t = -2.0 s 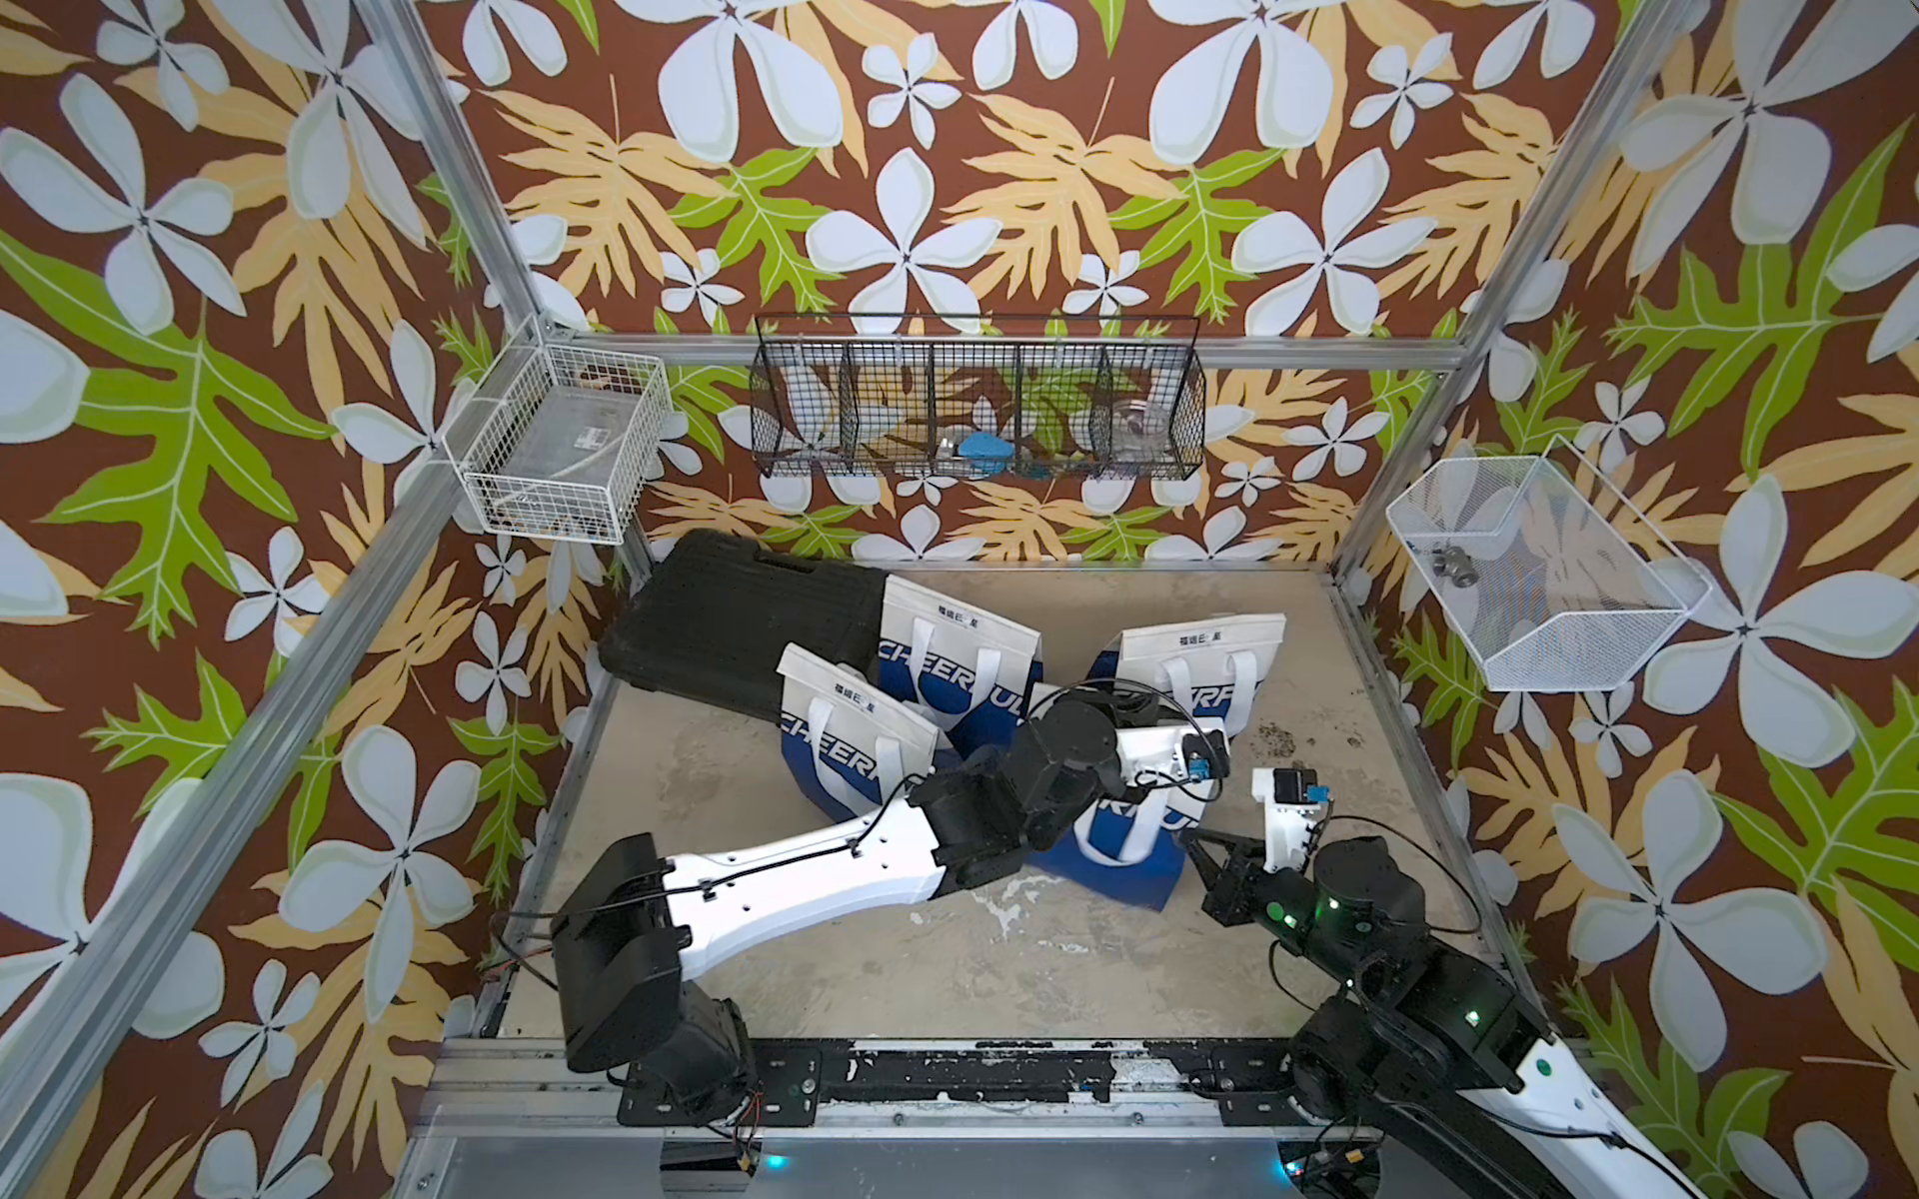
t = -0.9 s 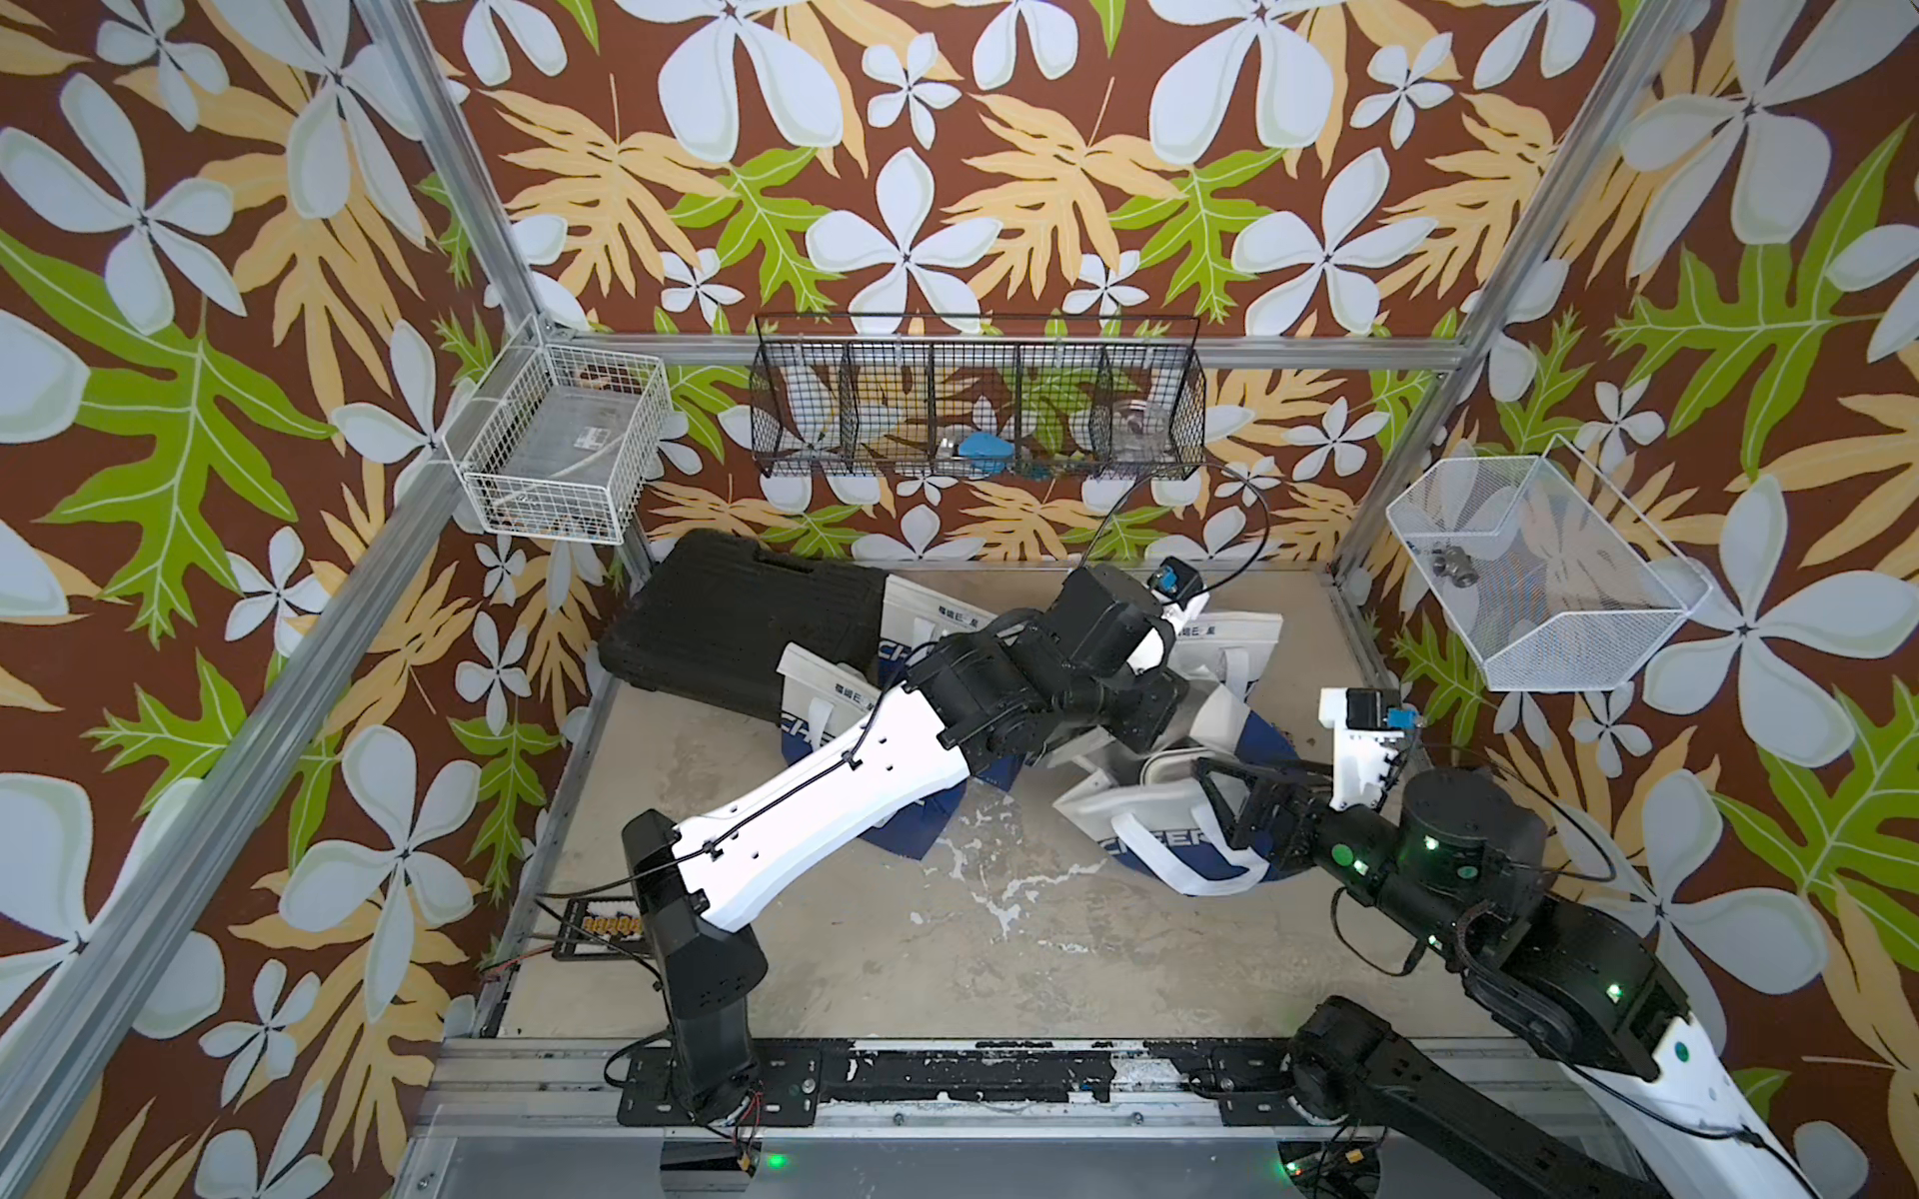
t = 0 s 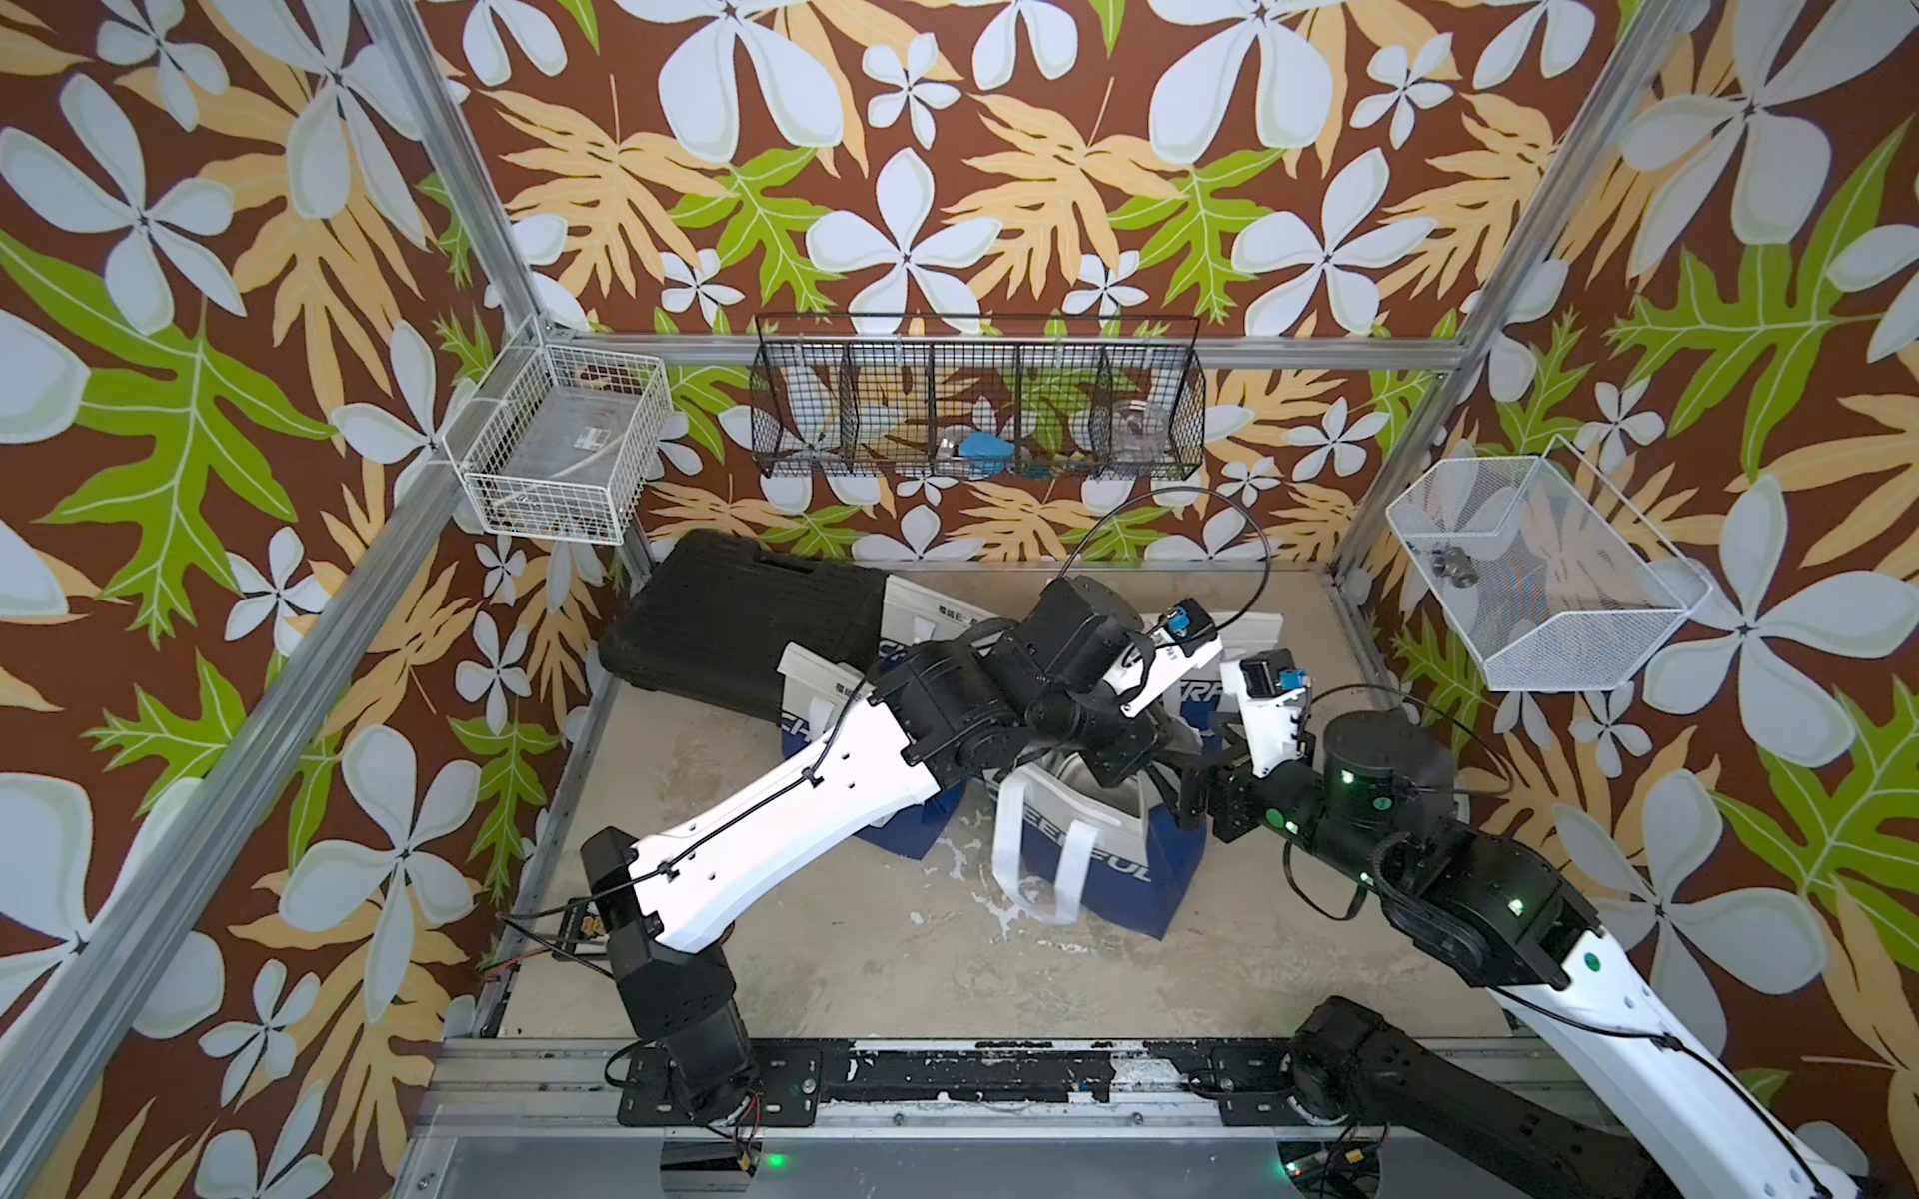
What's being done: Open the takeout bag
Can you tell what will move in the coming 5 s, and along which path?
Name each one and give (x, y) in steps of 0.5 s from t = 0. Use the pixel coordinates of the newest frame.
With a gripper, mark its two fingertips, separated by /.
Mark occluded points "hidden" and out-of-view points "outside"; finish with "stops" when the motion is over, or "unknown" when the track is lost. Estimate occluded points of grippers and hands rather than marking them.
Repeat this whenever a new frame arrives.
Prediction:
blue and white takeout bag: (1103, 830) (1124, 857) (1140, 863) (1140, 863) (1147, 857) (1180, 815) (1241, 770) (1307, 773) (1340, 766) stops
robot's left gripper: (1166, 725)/(1168, 727) (1051, 671)/(1113, 719) (1008, 756)/(1067, 793) (1026, 771)/(1080, 795) (1076, 781)/(1129, 800) (1091, 808)/(1147, 829) (950, 737)/(1013, 748) (880, 723)/(939, 722) (804, 678)/(861, 655) (739, 693)/(773, 667) (744, 714)/(772, 690)
robot's right gripper: (1139, 754)/(1208, 723) (1130, 793)/(1193, 769) (1102, 801)/(1166, 769) (1149, 797)/(1199, 772) (1174, 777)/(1176, 775) (1248, 731)/(1251, 731) (1352, 690)/(1354, 691) (1383, 694)/(1387, 695) (1311, 606)/(1386, 615) (939, 703)/(993, 662) (883, 715)/(898, 701)

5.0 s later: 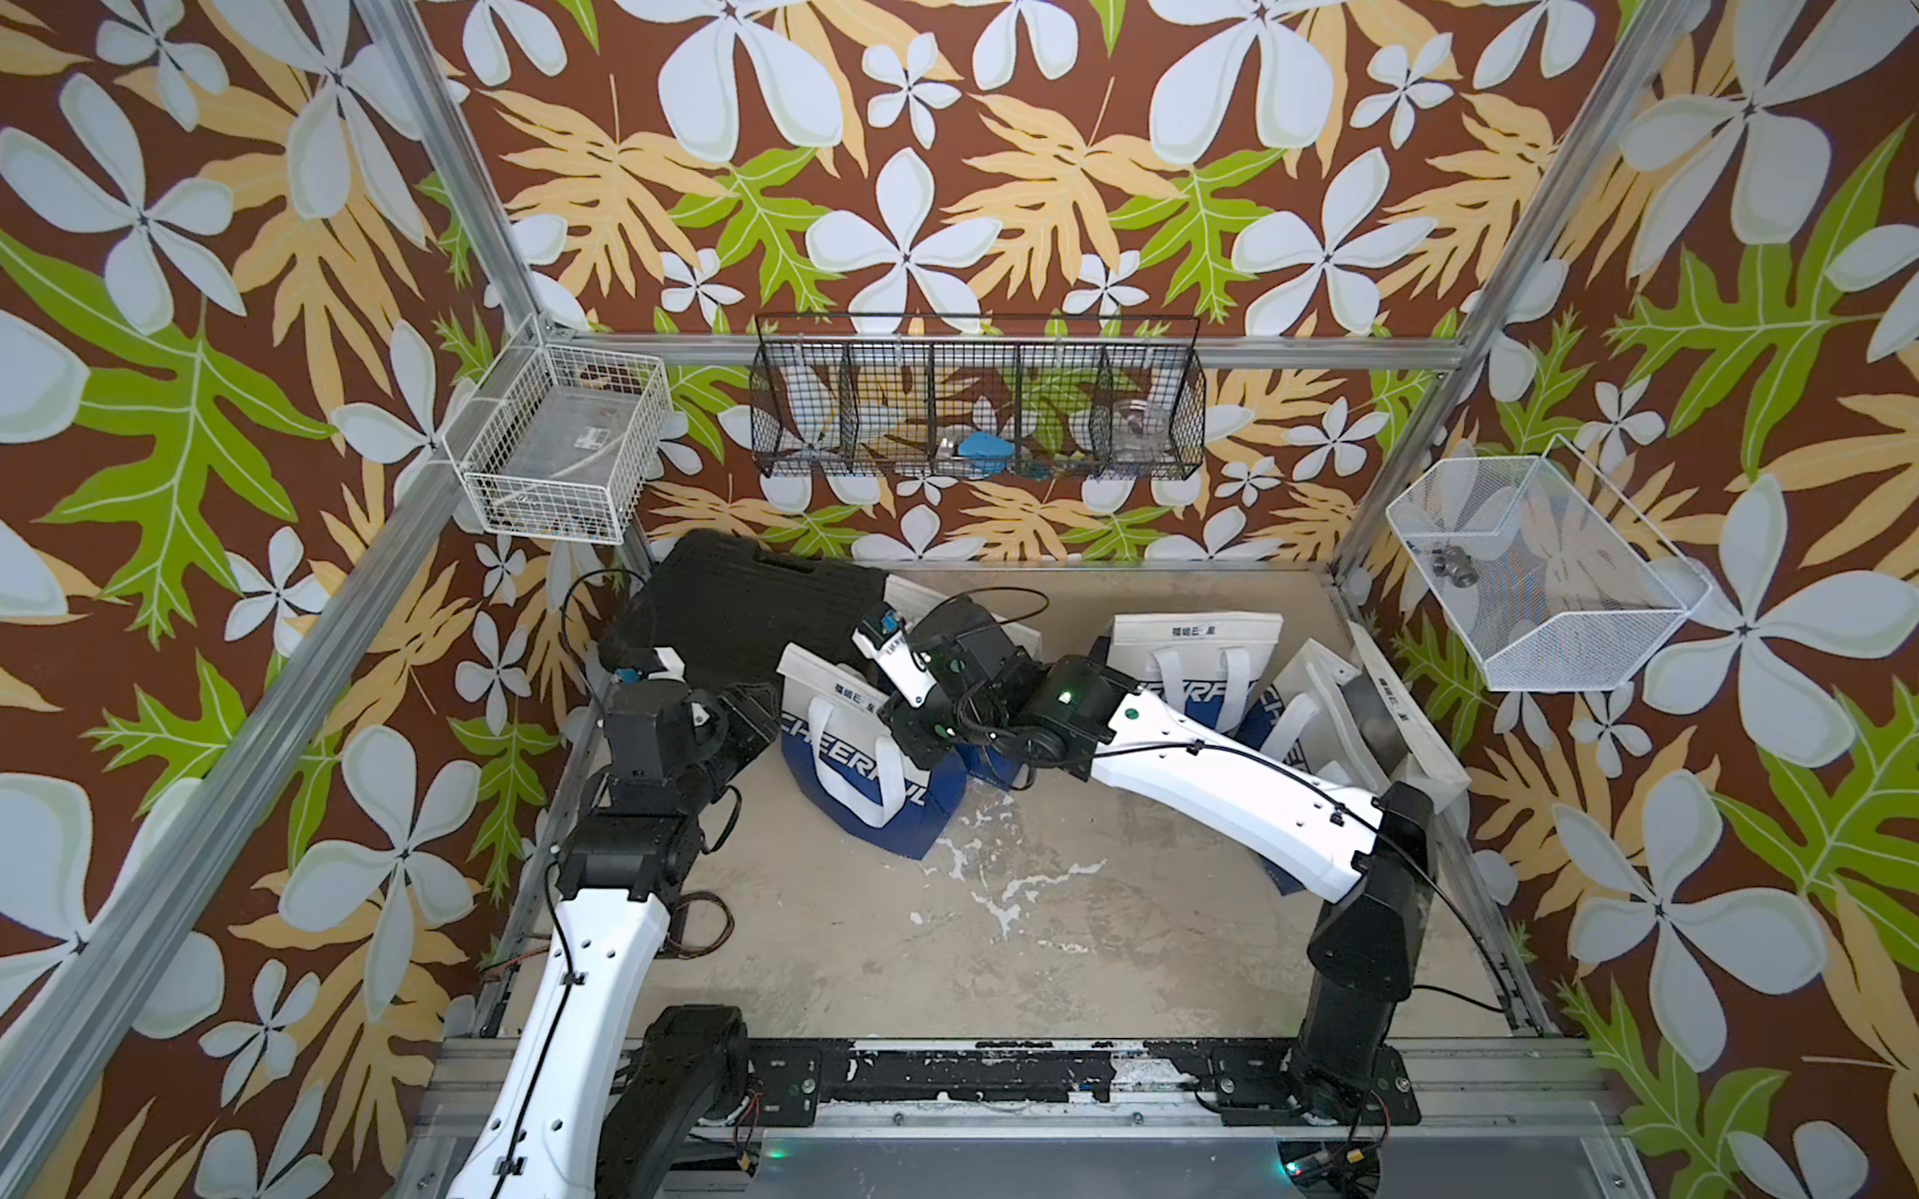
blue and white takeout bag: (869, 752) (924, 782) (998, 809) (1013, 824) (1019, 818) (1022, 825) (1026, 835) (1031, 833) (1013, 803) (1019, 821) (1031, 848)
robot's left gripper: (744, 714)/(772, 690) (796, 723)/(818, 704) (892, 756)/(908, 765) (913, 738)/(943, 753) (963, 773)/(975, 786) (917, 737)/(951, 759) (968, 771)/(982, 786) (959, 782)/(960, 783) (953, 769)/(954, 770) (954, 779)/(955, 780) (968, 788)/(969, 789)
robot's right gripper: (883, 715)/(898, 701) (955, 746)/(957, 744) (1048, 774)/(1049, 772) (1068, 789)/(1069, 787) (1062, 778)/(1064, 777) (1070, 794)/(1071, 792) (1081, 784)/(1082, 782) (1066, 764)/(1102, 732) (955, 758)/(1005, 721) (948, 735)/(995, 701) (949, 704)/(982, 676)

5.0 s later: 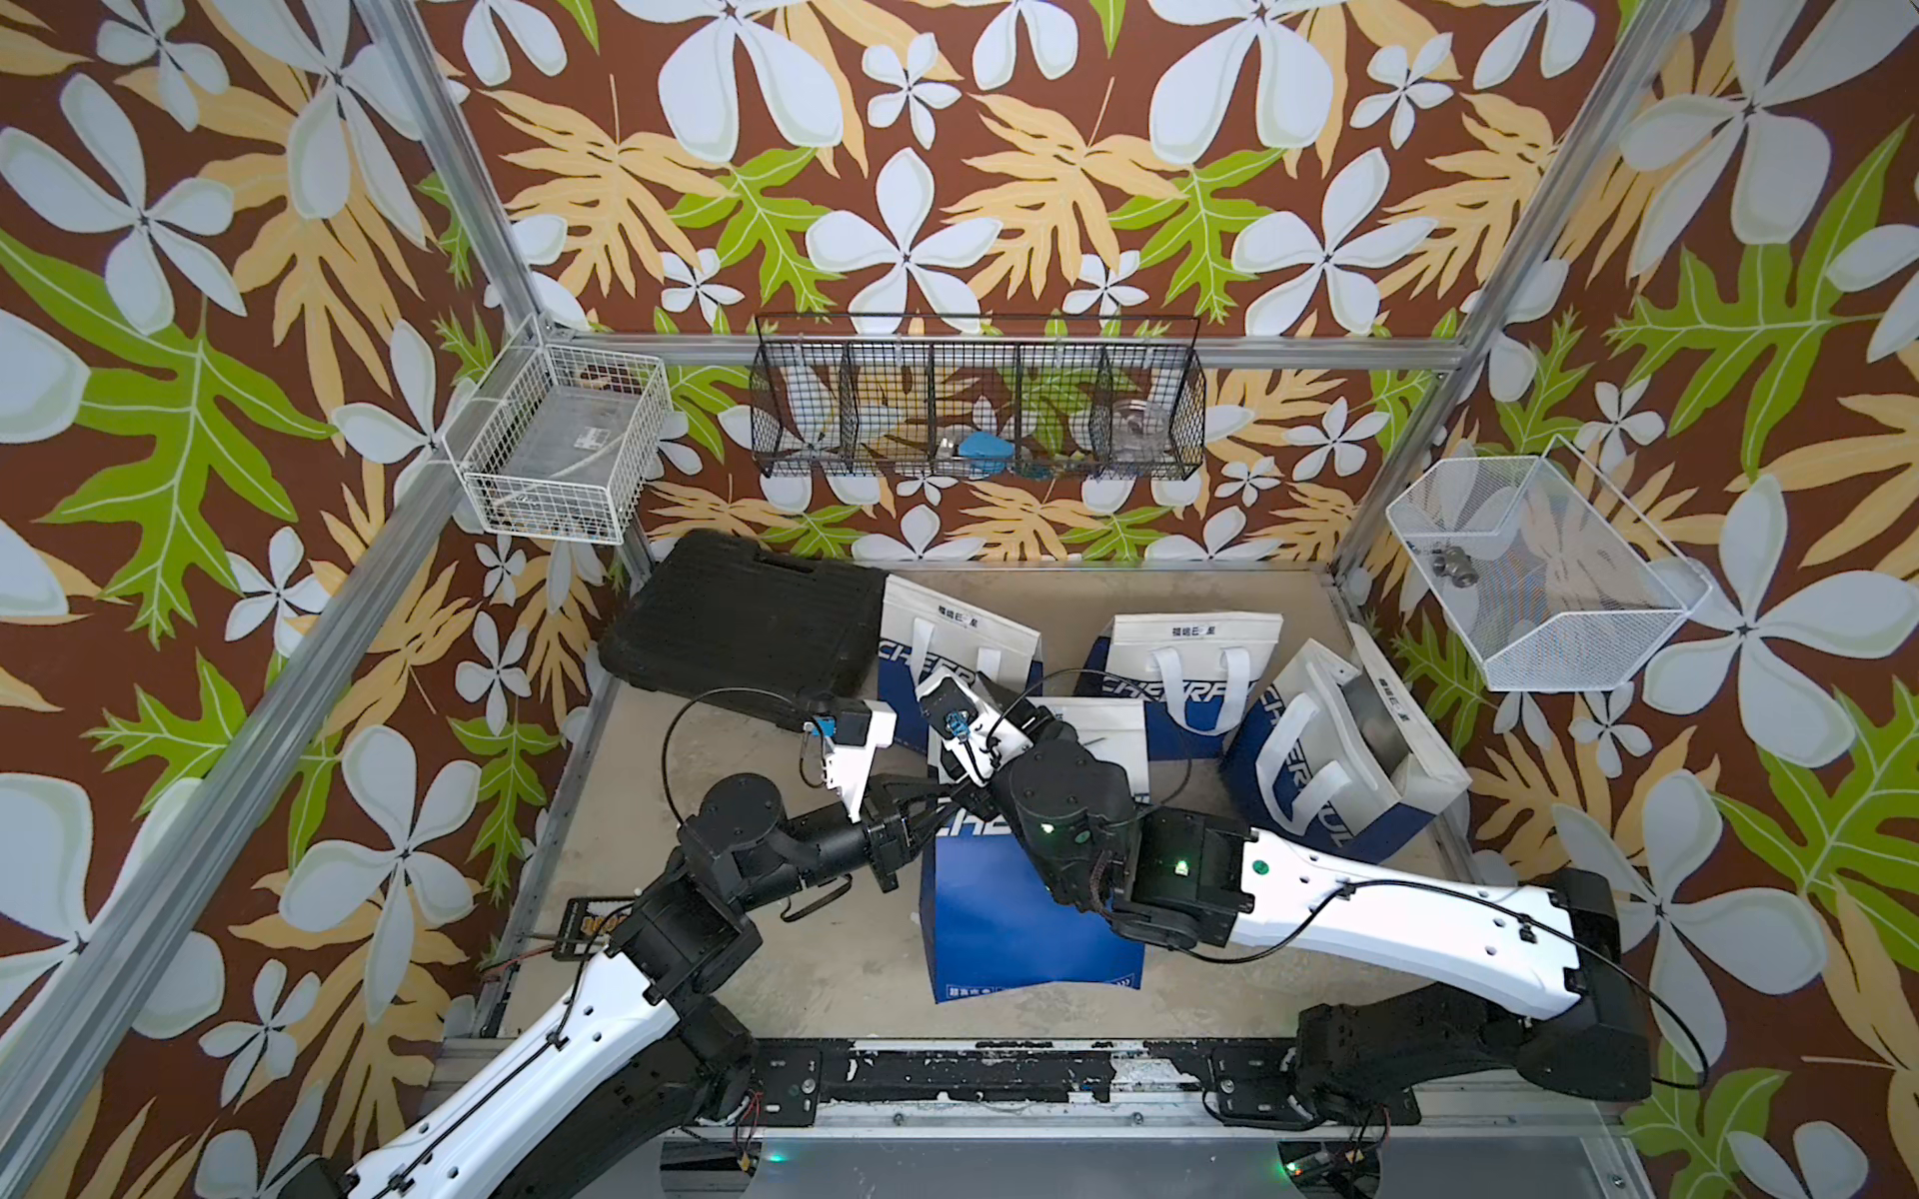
blue and white takeout bag: (1031, 848) (976, 815) (958, 818) (968, 833) (959, 831) (940, 830) (947, 800) (939, 784) (943, 818) (945, 842) (939, 857)
robot's left gripper: (968, 788)/(969, 789) (931, 769)/(932, 770) (943, 765)/(944, 766) (959, 768)/(960, 769) (957, 774)/(958, 774) (957, 772)/(958, 773) (944, 767)/(945, 768) (926, 738)/(928, 739) (930, 769)/(933, 770) (948, 775)/(950, 776) (945, 787)/(947, 787)
robot's right gripper: (949, 704)/(982, 676) (1054, 622)/(1056, 621) (989, 779)/(1035, 731) (985, 733)/(1043, 686) (1002, 712)/(1055, 674) (998, 714)/(1021, 696) (1025, 688)/(1028, 686) (1050, 728)/(1052, 726) (1002, 814)/(1020, 799) (1014, 762)/(1050, 734) (1000, 726)/(1027, 706)

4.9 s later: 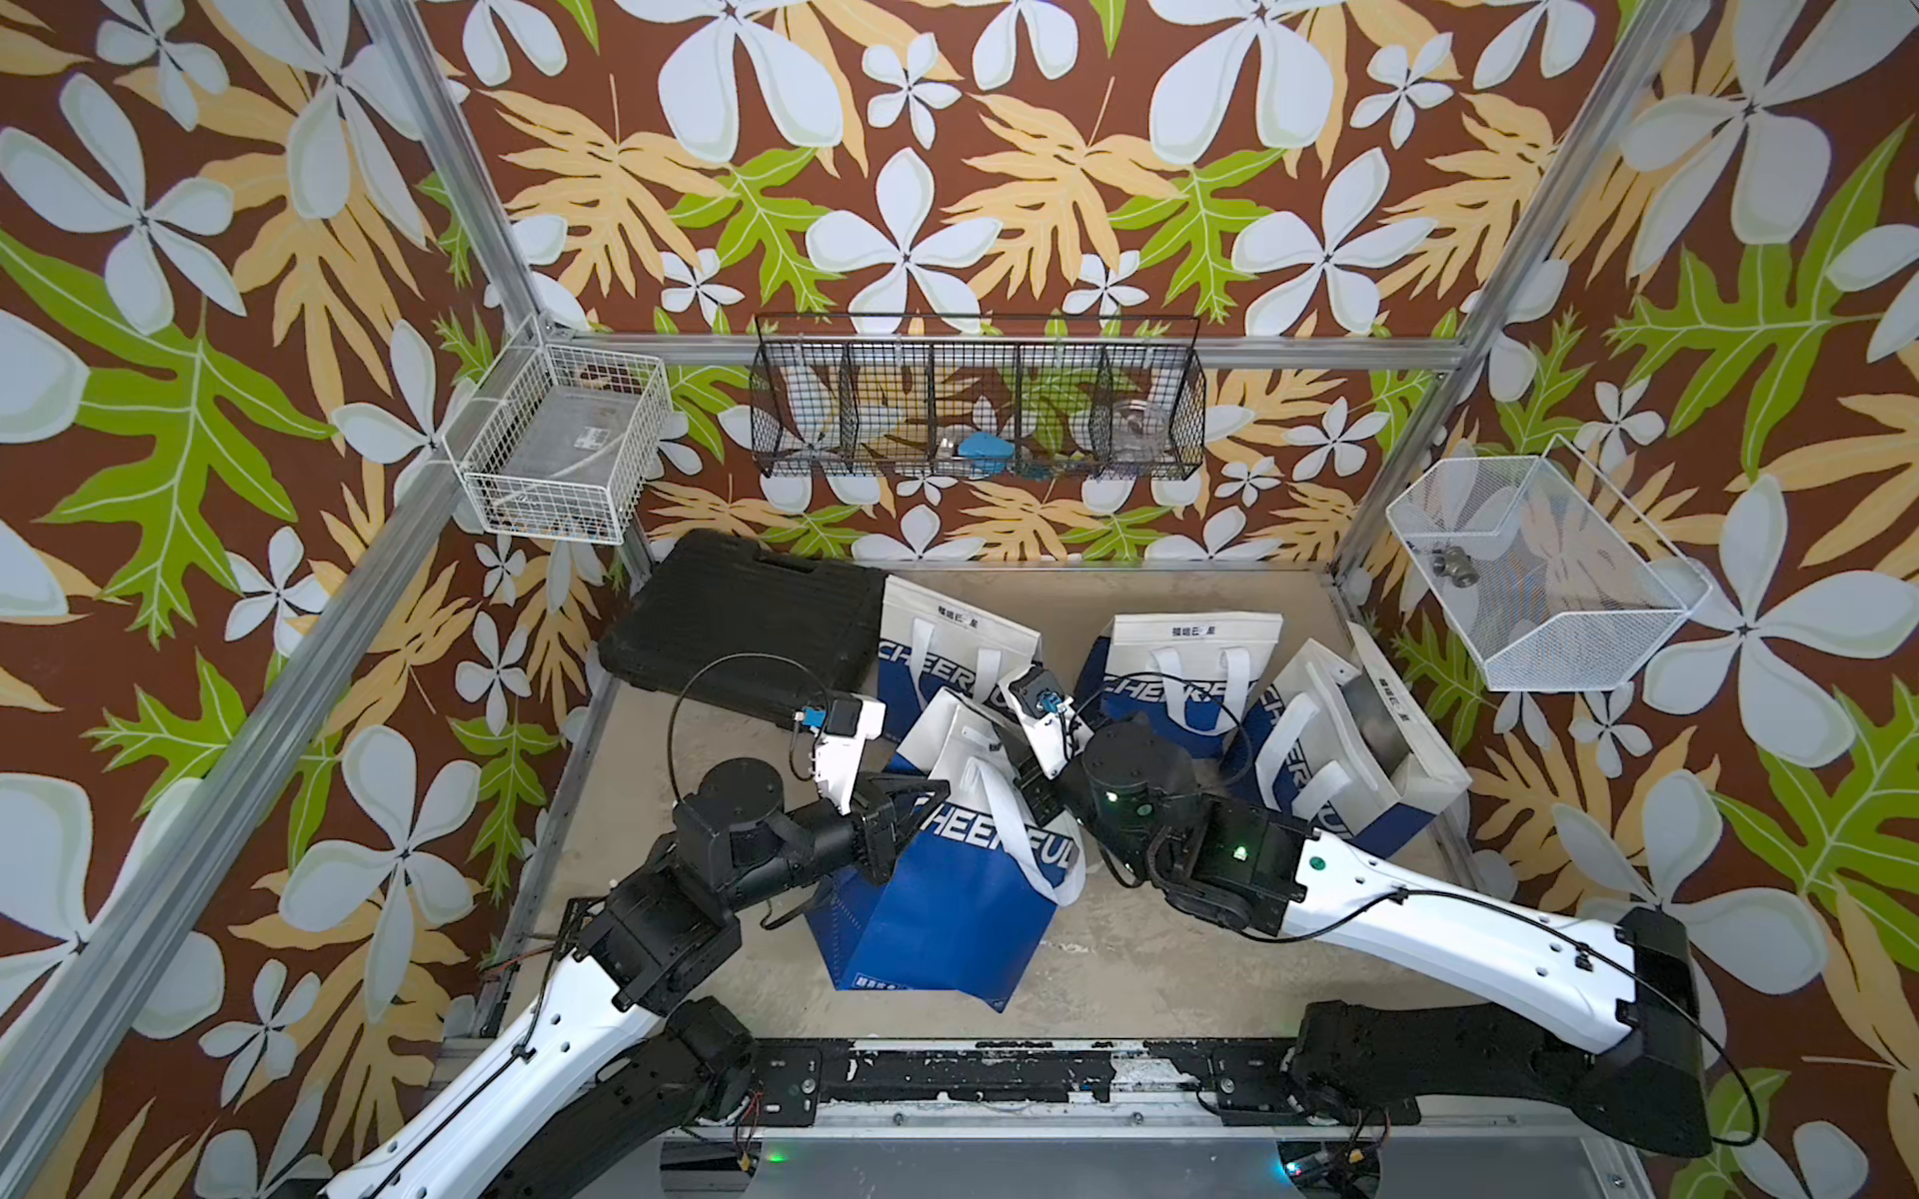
blue and white takeout bag: (945, 857) (920, 843) (931, 829) (961, 835) (939, 849) (928, 858) (942, 857) (948, 833) (939, 808) (895, 795) (838, 776)
robot's left gripper: (947, 786)/(948, 787) (943, 792)/(944, 793) (914, 756)/(915, 756) (886, 738)/(930, 754) (877, 844)/(907, 841) (903, 833)/(925, 813) (904, 827)/(928, 809) (905, 812)/(907, 812) (889, 811)/(891, 810) (875, 764)/(877, 764) (808, 743)/(810, 742)
robot's right gripper: (997, 725)/(1025, 704) (1006, 739)/(1011, 734) (1086, 683)/(1089, 681) (1014, 816)/(1016, 814) (975, 817)/(976, 816) (946, 836)/(948, 835) (923, 860)/(924, 859) (972, 823)/(973, 821) (1015, 826)/(1022, 822) (943, 756)/(946, 755) (941, 676)/(1000, 650)

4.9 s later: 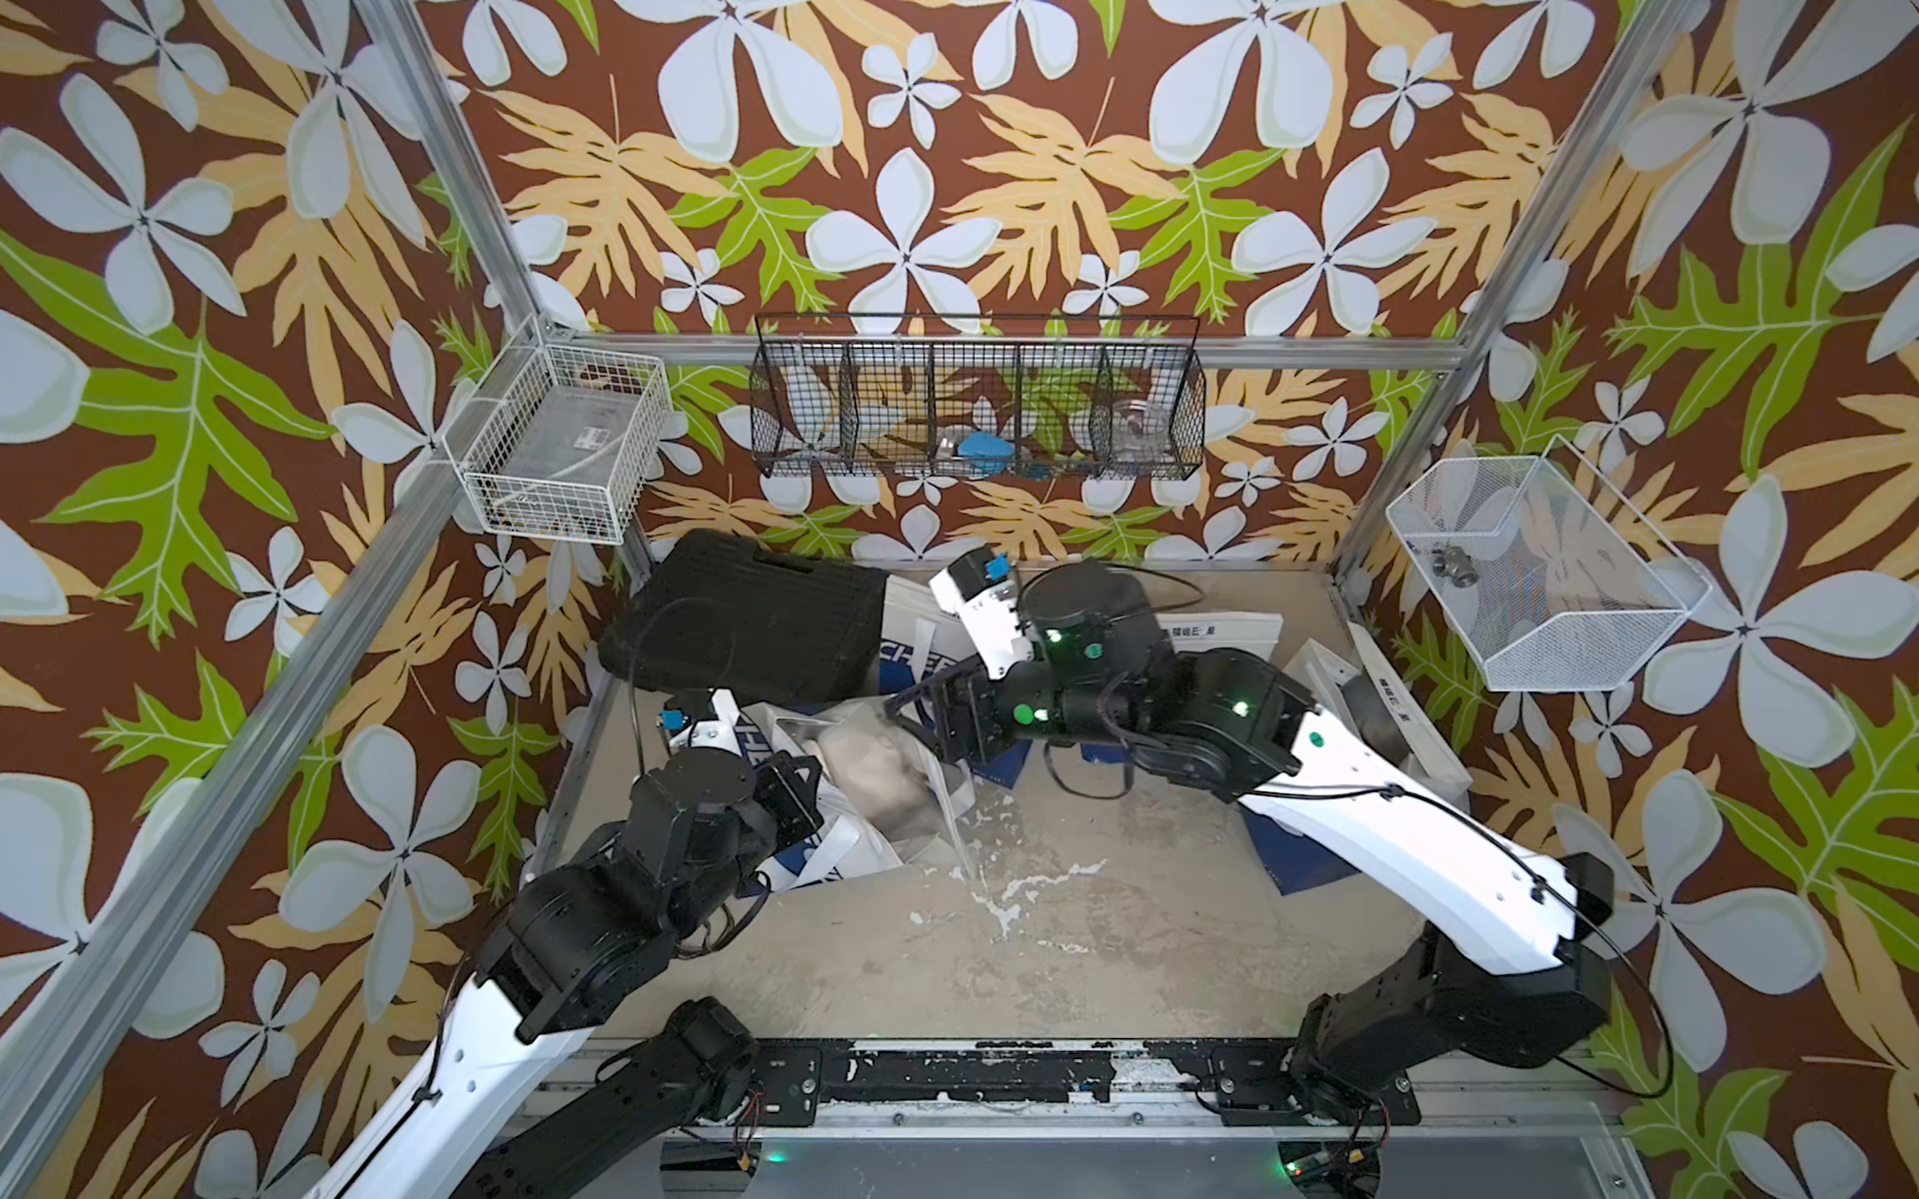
blue and white takeout bag: (849, 788) (810, 740) (802, 747) (796, 747) (793, 745) (788, 745) stops
blue and white takeout bag: (959, 680) (959, 680) (959, 680) (959, 680) (987, 700) (1030, 748) (1044, 779) (1047, 779) (1060, 781) (1092, 788) (1100, 800)
robot's left gripper: (817, 765)/(820, 764) (782, 736)/(784, 734) (772, 747)/(773, 745) (728, 764)/(759, 688) (753, 680)/(791, 630) (884, 739)/(930, 725) (1006, 754)/(1042, 764) (954, 699)/(1008, 696) (967, 688)/(1027, 686) (976, 726)/(1019, 731) (1008, 730)/(1045, 752)
robot's right gripper: (889, 710)/(939, 683) (1020, 668)/(1089, 644) (1020, 581)/(1090, 557) (973, 605)/(1026, 573) (1008, 633)/(1009, 632) (1066, 713)/(1071, 711) (1146, 800)/(1191, 773) (1075, 834)/(1115, 807) (1134, 790)/(1137, 790) (1175, 787)/(1177, 787) (1176, 809)/(1178, 809)

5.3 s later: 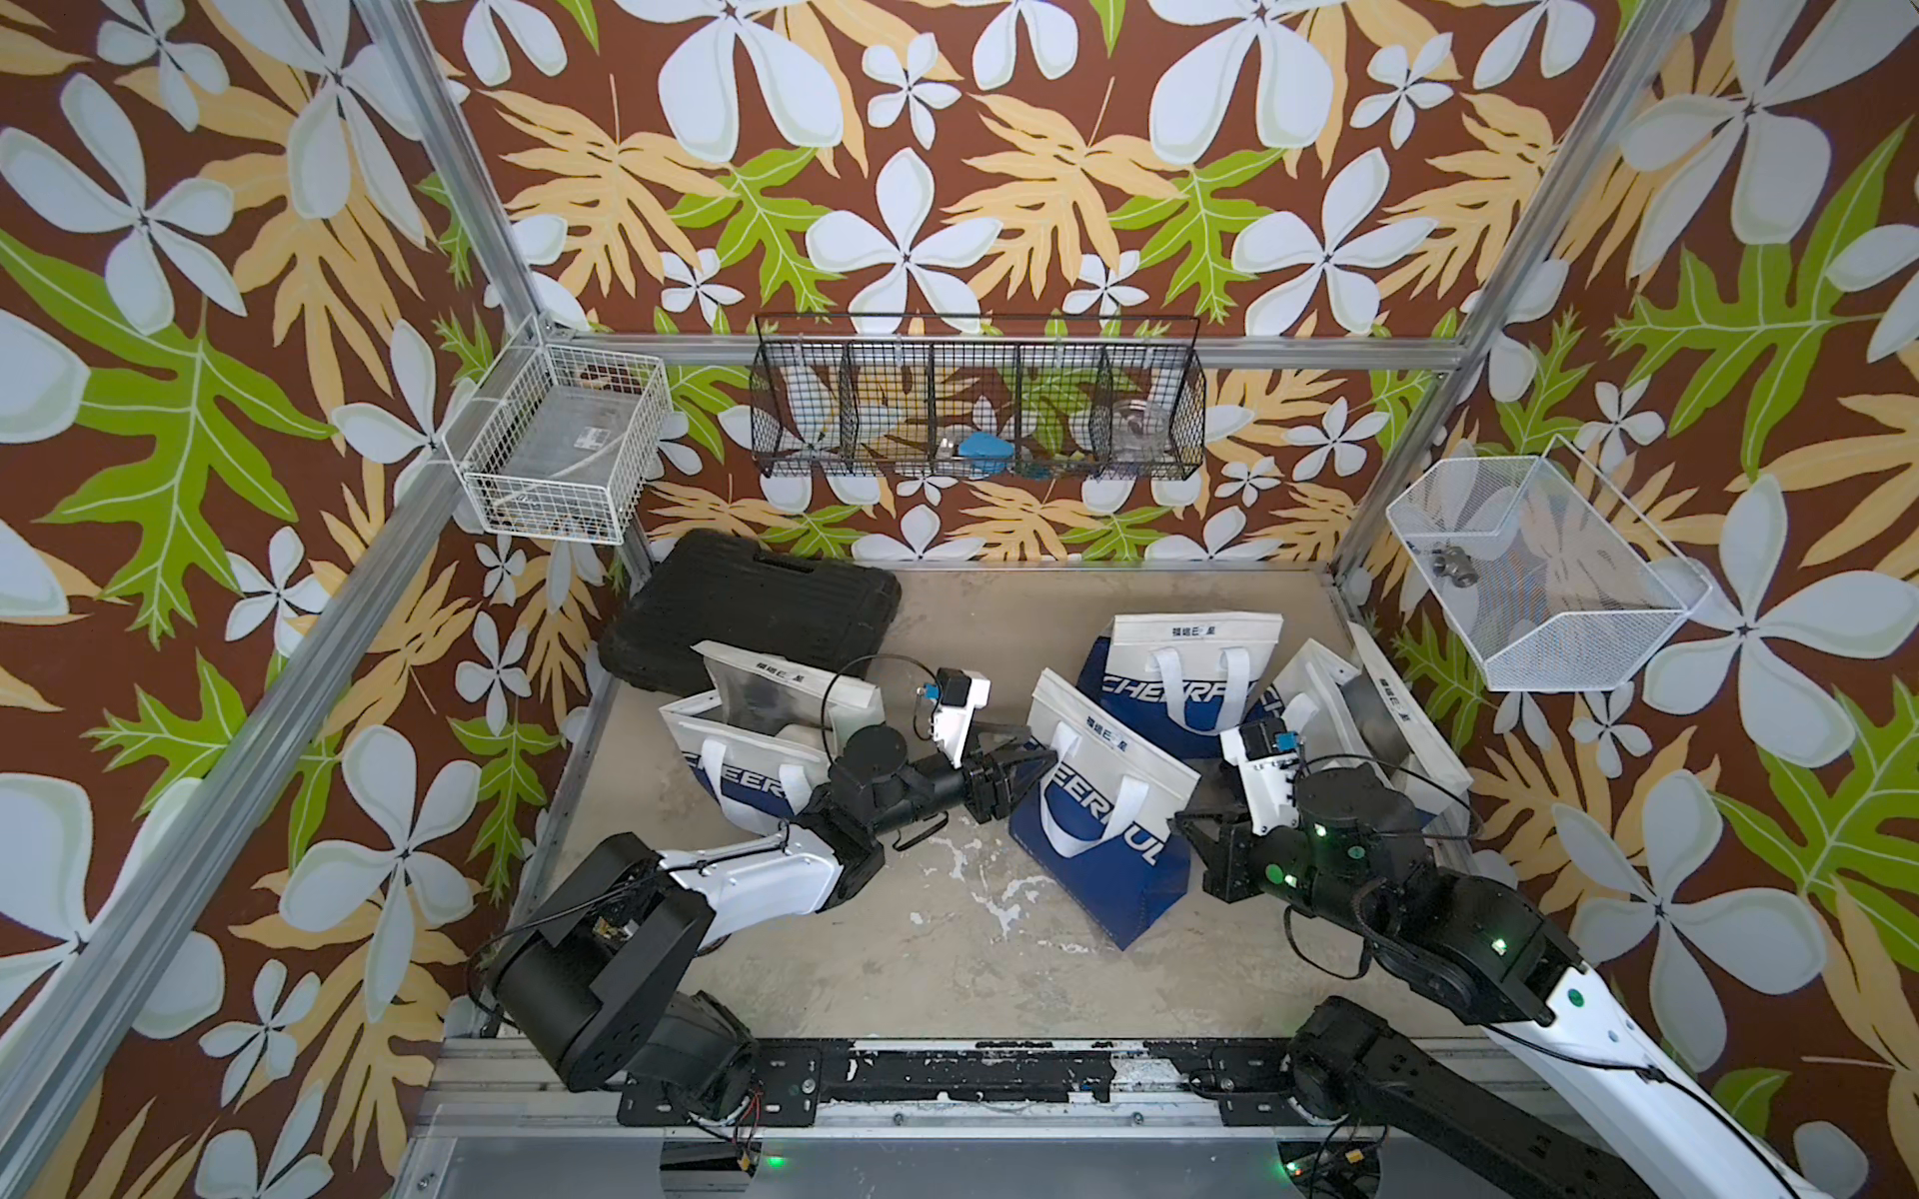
blue and white takeout bag: (1103, 809) (1101, 804) (1098, 799) (1069, 811) (1022, 833) (1028, 851) (1016, 932) (1006, 923) (996, 914) (991, 900) (994, 881)
robot's left gripper: (1028, 730)/(1054, 754) (1037, 725)/(1061, 750) (1051, 753)/(1052, 754) (982, 755)/(983, 755) (985, 772)/(986, 772) (991, 788)/(993, 789) (1002, 817)/(1004, 818) (991, 807)/(993, 808) (986, 816)/(987, 817) (981, 820)/(983, 821) (937, 794)/(939, 794)
robot's right gripper: (1176, 820)/(1177, 820) (1182, 836)/(1183, 836) (1194, 829)/(1197, 829) (1196, 737)/(1243, 717) (1017, 803)/(1058, 764) (974, 757)/(1019, 721) (1005, 725)/(1018, 715) (1012, 778)/(1035, 756) (998, 767)/(1004, 762) (1001, 764)/(1004, 763) (1087, 694)/(1090, 692)

